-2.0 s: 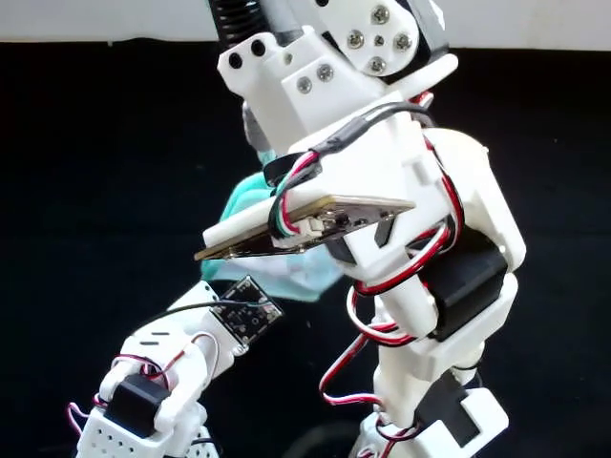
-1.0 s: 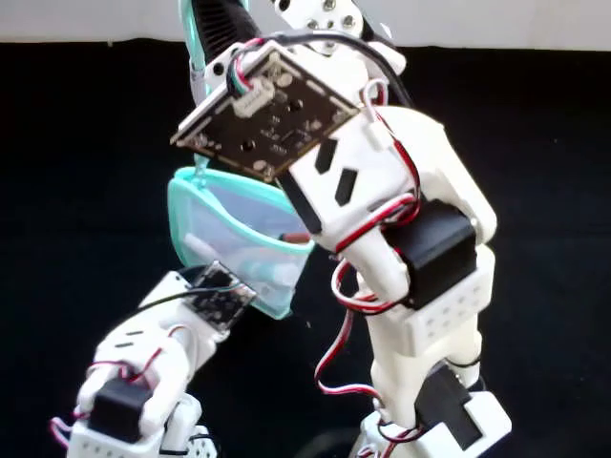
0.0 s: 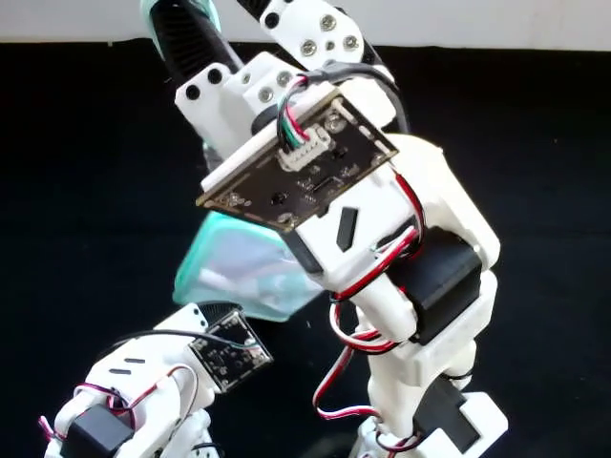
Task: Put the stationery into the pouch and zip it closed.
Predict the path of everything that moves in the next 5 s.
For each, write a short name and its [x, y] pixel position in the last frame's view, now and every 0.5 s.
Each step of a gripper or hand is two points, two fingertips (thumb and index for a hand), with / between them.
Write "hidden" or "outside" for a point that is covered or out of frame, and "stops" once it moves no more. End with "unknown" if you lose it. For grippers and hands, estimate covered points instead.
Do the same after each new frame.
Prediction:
clear mint-trimmed zipper pouch: [246, 265] [212, 271] [201, 269] [197, 276] [192, 282] [185, 284] [184, 289] [193, 300] [191, 291] stops
left gripper: [234, 304]/[243, 312] [237, 305]/[246, 311] [221, 305]/[236, 310] [145, 322]/[188, 327] [87, 333]/[151, 340] [95, 325]/[155, 335] [93, 322]/[152, 331] [92, 318]/[142, 324] [105, 304]/[149, 313] [103, 304]/[143, 315] [94, 305]/[131, 314]
right gripper: [162, 0]/[191, 0] [157, 0]/[179, 0] [152, 0]/[166, 0] [147, 3]/[160, 0] [144, 6]/[155, 0] [147, 11]/[158, 0] [204, 45]/[214, 36] [250, 81]/[260, 71] [255, 85]/[265, 74] [271, 115]/[281, 106] [270, 116]/[280, 107]

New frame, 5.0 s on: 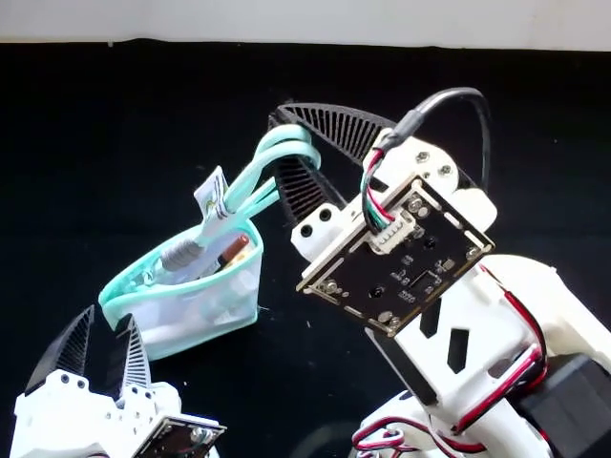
clear mint-trimmed zipper pouch: [186, 291] [229, 300] stops
left gripper: [94, 305]/[131, 314] [68, 302]/[105, 303] [57, 306]/[70, 305] [90, 306]/[119, 306] [71, 327]/[154, 324] [90, 316]/[171, 324] [110, 306]/[188, 324] [149, 293]/[219, 318] [165, 290]/[230, 314] [179, 284]/[240, 309] [196, 277]/[241, 295]
right gripper: [270, 116]/[280, 107] [237, 39]/[250, 31] [168, 0]/[181, 0] [160, 0]/[172, 0] [158, 0]/[170, 0] [155, 1]/[167, 0] stops

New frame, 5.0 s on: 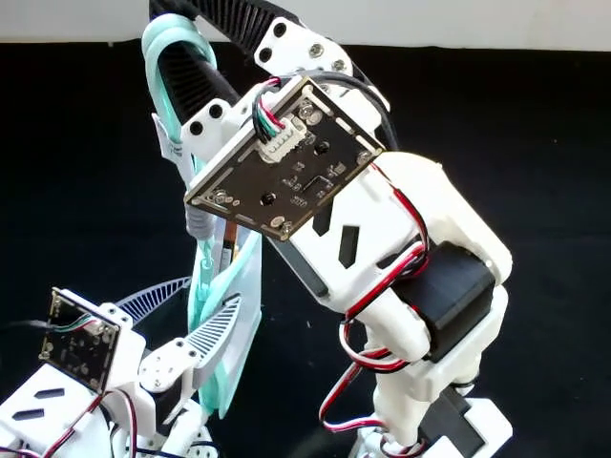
clear mint-trimmed zipper pouch: [226, 301] [222, 291] [213, 281] [191, 281] [175, 280] [164, 271] [164, 270] [172, 272] [177, 272] [174, 268] [175, 268]
left gripper: [196, 277]/[241, 295] [191, 272]/[211, 275] [181, 272]/[203, 280] [141, 297]/[166, 299] [119, 306]/[146, 308] [117, 292]/[143, 293] [122, 285]/[147, 287] [131, 285]/[155, 290] [136, 286]/[160, 293] stops
right gripper: [152, 3]/[163, 0] [154, 10]/[163, 0] [225, 2]/[239, 0] [301, 0]/[315, 0] outside outside outside outside outside outside outside

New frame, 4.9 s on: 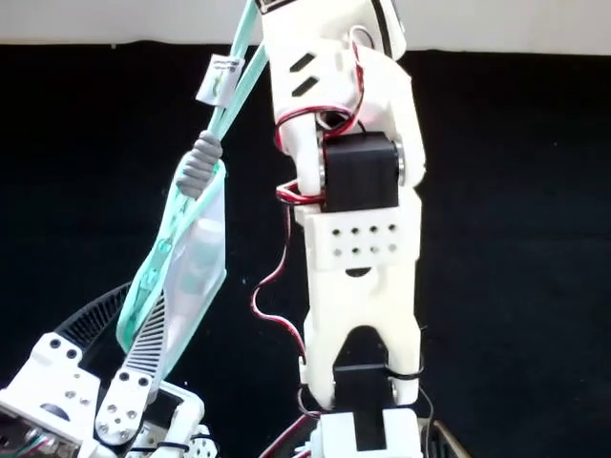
clear mint-trimmed zipper pouch: [178, 265] [165, 277] [162, 290] [185, 254] [234, 247] [272, 251] [286, 262] [287, 263] [285, 266] [280, 269] [265, 266]
left gripper: [139, 281]/[162, 289] [118, 306]/[144, 313] [113, 316]/[138, 323] [155, 251]/[177, 259] [206, 244]/[224, 254] [247, 246]/[263, 260] [264, 257]/[277, 273] [264, 258]/[278, 273] [263, 258]/[277, 274] [259, 260]/[273, 277] [248, 257]/[262, 276]
right gripper: outside [208, 19]/[220, 13] [103, 95]/[113, 86] [196, 100]/[207, 93] [372, 58]/[385, 53] [481, 35]/[495, 30] [484, 36]/[499, 31] [487, 36]/[501, 31] [497, 41]/[511, 37] [520, 46]/[534, 42] [543, 44]/[557, 40]
human hand: outside outside [401, 431]/[351, 367] [368, 450]/[313, 420] [400, 453]/[348, 414] [418, 454]/[369, 410] [419, 455]/[370, 410] [422, 455]/[371, 411] [423, 455]/[372, 411] [419, 455]/[373, 407] [417, 455]/[374, 404]

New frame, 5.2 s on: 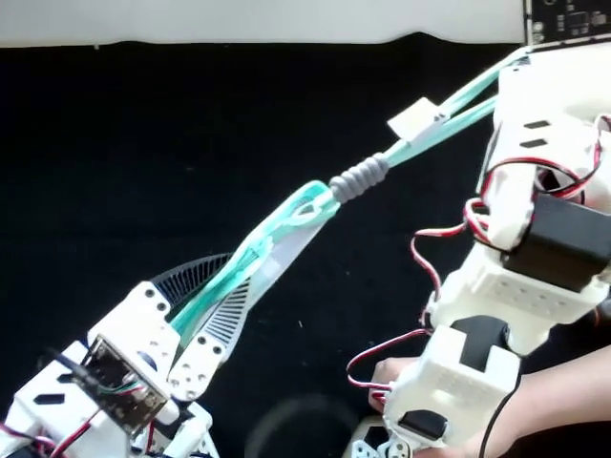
clear mint-trimmed zipper pouch: [256, 262] [243, 279] [241, 281] [235, 276] [273, 261] [298, 252] [300, 248] [283, 240] [260, 225] [238, 208] [219, 213]
left gripper: [237, 254]/[251, 275] [220, 284]/[233, 309] [185, 307]/[206, 324] [191, 294]/[210, 307] [223, 275]/[240, 289] [252, 265]/[266, 278] [255, 264]/[269, 276] [234, 251]/[251, 258] [205, 237]/[237, 244] [179, 209]/[222, 218] [160, 227]/[192, 234]
right gripper: [537, 42]/[552, 38] [523, 50]/[537, 46] [525, 38]/[539, 34] [353, 43]/[367, 38] outside outside [568, 38]/[582, 36] [434, 90]/[449, 87] [332, 147]/[345, 144] [275, 177]/[287, 172] [290, 181]/[301, 177]
human hand: [415, 454]/[373, 403] [418, 455]/[375, 403] [428, 454]/[384, 403] [426, 447]/[381, 389] [433, 455]/[390, 407] [440, 456]/[393, 414] [449, 454]/[388, 425] [451, 455]/[387, 438] [449, 455]/[356, 435] [445, 454]/[348, 448] [445, 454]/[351, 449]

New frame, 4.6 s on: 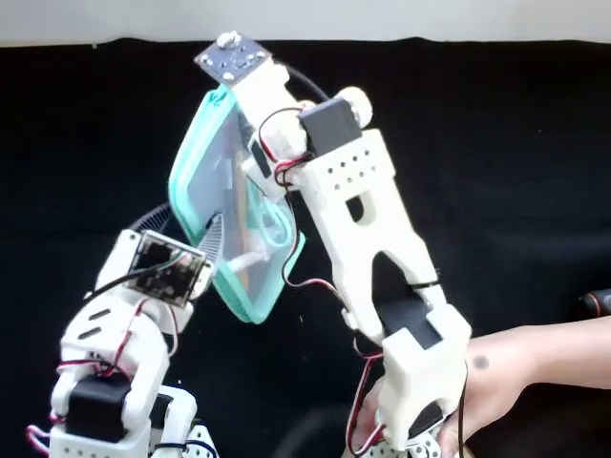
clear mint-trimmed zipper pouch: [234, 205] [215, 215] [196, 226] [184, 232] [185, 232] stops
left gripper: [175, 202]/[219, 212] [156, 233]/[186, 239] [138, 263]/[153, 267] [133, 279]/[140, 281] [148, 271]/[157, 275] [167, 267]/[177, 271] [191, 266]/[200, 270] [194, 270]/[204, 274] [183, 286]/[193, 290] [158, 303]/[168, 305] [158, 303]/[168, 305]
right gripper: [265, 181]/[277, 177] [296, 181]/[307, 177] [326, 181]/[337, 177] [350, 199]/[361, 195] [365, 243]/[376, 239] [378, 268]/[389, 263] [388, 262]/[399, 259] [387, 277]/[399, 274] [390, 310]/[401, 306] [390, 317]/[401, 313] [390, 317]/[401, 313]
human hand: [444, 453]/[348, 451] [445, 454]/[352, 448] [446, 454]/[355, 445] [446, 454]/[356, 442] [445, 454]/[354, 441] [446, 453]/[358, 428] [452, 449]/[368, 397] [464, 449]/[445, 393] [468, 450]/[449, 391] [468, 453]/[451, 396] [468, 453]/[451, 397]

